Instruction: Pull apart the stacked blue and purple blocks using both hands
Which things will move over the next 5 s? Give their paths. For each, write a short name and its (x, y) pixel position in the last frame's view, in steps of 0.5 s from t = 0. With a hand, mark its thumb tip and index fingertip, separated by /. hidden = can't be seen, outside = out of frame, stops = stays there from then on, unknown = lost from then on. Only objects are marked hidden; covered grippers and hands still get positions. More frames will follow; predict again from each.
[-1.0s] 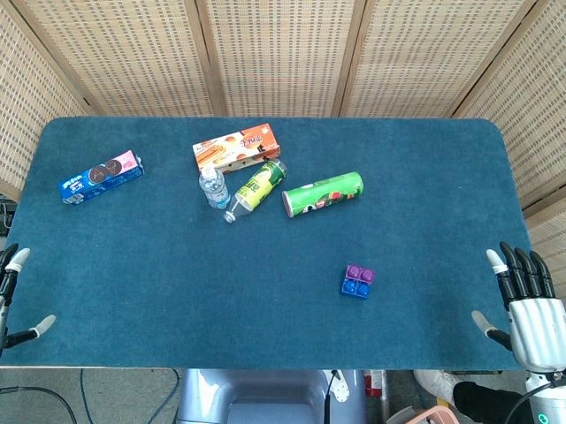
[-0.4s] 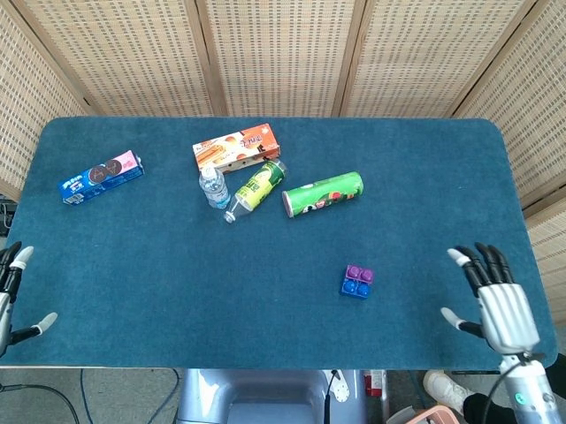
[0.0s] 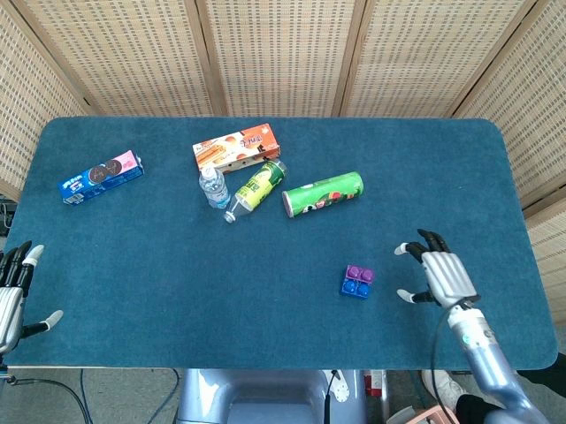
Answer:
blue block: (356, 284) (356, 284) (352, 281) (354, 282) (346, 278) (318, 258) (278, 248) (259, 245) (258, 248) (260, 247) (220, 241)
purple block: (359, 274) (359, 273) (353, 270) (357, 273) (350, 270) (325, 249) (289, 238) (272, 233) (272, 236) (272, 235) (298, 225)
left robot hand: (61, 312)/(42, 246) (65, 311)/(48, 246) (65, 311)/(48, 246) (65, 311)/(48, 246) (70, 308)/(55, 243) (104, 292)/(97, 227) (184, 275)/(191, 209) (235, 271)/(249, 208) (249, 268)/(261, 221) (255, 265)/(257, 225) (212, 260)/(217, 223)
right robot hand: (398, 291)/(395, 253) (368, 278)/(363, 253) (360, 275)/(355, 257) (356, 283)/(354, 261) (349, 275)/(349, 261) (324, 255)/(326, 241) (289, 244)/(291, 229) (272, 239)/(274, 225) (272, 242)/(274, 227) (273, 240)/(276, 226) (298, 231)/(300, 217)

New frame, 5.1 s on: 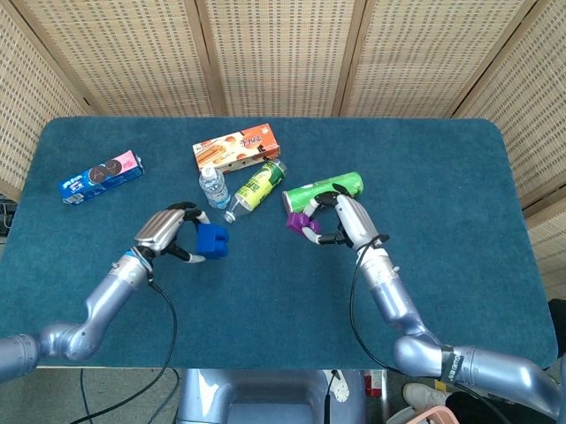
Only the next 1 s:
blue block: (212, 240) (183, 231) (177, 226)
purple block: (303, 223) (316, 249) (302, 269)
left robot hand: (203, 259)/(209, 223) (163, 265)/(169, 216) (114, 269)/(107, 206)
right robot hand: (303, 229)/(305, 215) (331, 253)/(325, 215) (380, 272)/(370, 213)

